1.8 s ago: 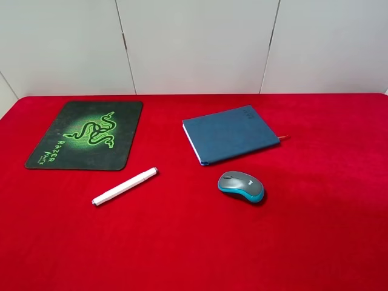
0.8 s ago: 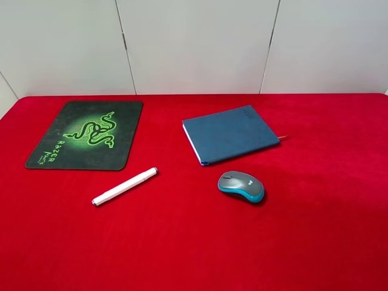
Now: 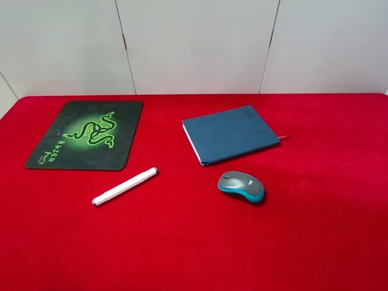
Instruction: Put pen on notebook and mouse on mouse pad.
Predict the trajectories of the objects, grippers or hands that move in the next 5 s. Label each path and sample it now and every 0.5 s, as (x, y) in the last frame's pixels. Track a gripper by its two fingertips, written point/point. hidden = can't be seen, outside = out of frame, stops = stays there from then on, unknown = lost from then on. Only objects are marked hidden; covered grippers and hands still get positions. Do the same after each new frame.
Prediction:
gray and teal mouse: (241, 186) (241, 186) (241, 186) (241, 186) (241, 186) (241, 186) (241, 186) (242, 187) (242, 187) (242, 186) (237, 172)
black robot gripper: outside (55, 114)/(52, 111) (145, 123)/(142, 119) (207, 157)/(205, 149) (228, 175)/(226, 147) (245, 191)/(243, 148) (246, 204)/(244, 162) (244, 204)/(243, 166) (242, 204)/(243, 170) (241, 203)/(242, 176) (237, 188)/(237, 166)

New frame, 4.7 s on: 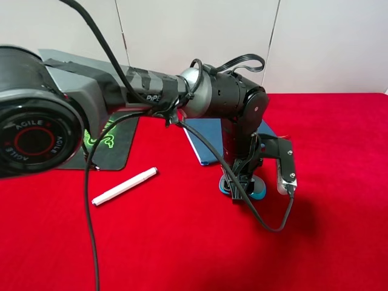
gray and teal mouse: (242, 186) (233, 161) (199, 126) (135, 98) (96, 104) (84, 118) (86, 128) (89, 136) stops
black robot gripper: (240, 202)/(242, 179) (234, 177)/(233, 156) (204, 141)/(197, 121) (140, 107)/(129, 94) (103, 112)/(90, 99) (92, 124)/(77, 113) (94, 134)/(79, 124) (102, 136)/(71, 126) (111, 125)/(71, 115) (121, 128)/(81, 114) (129, 155)/(92, 134)

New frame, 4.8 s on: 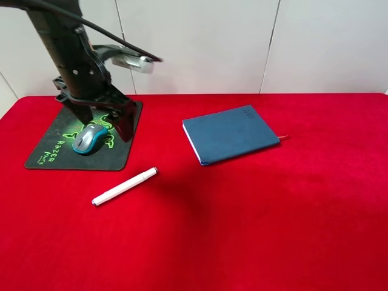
white marker pen: (125, 186) (125, 186) (125, 186) (125, 186) (125, 186) (125, 186) (125, 188) (124, 182) (122, 153) (143, 123) (191, 107)
black robot gripper: (128, 141)/(88, 124) (131, 170)/(97, 144) (133, 199)/(107, 165) (134, 205)/(110, 171) (133, 204)/(112, 175) (128, 201)/(117, 183) (123, 197)/(120, 189) (121, 190)/(118, 183) (118, 163)/(115, 156) (139, 132)/(135, 126) (187, 115)/(183, 109)

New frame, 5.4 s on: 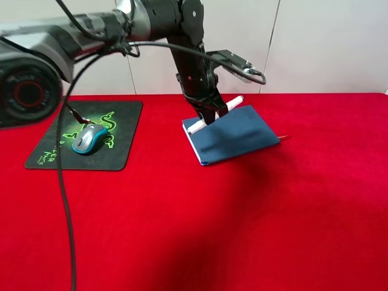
white marker pen: (215, 115) (220, 120) (223, 126) (221, 130) stops
black robot gripper: (212, 123)/(208, 117) (216, 129)/(213, 123) (223, 134)/(214, 125) (234, 140)/(207, 120) (233, 133)/(202, 112) (223, 101)/(187, 79) (203, 61)/(159, 40) (158, 47)/(108, 25) (18, 97)/(0, 70) outside outside

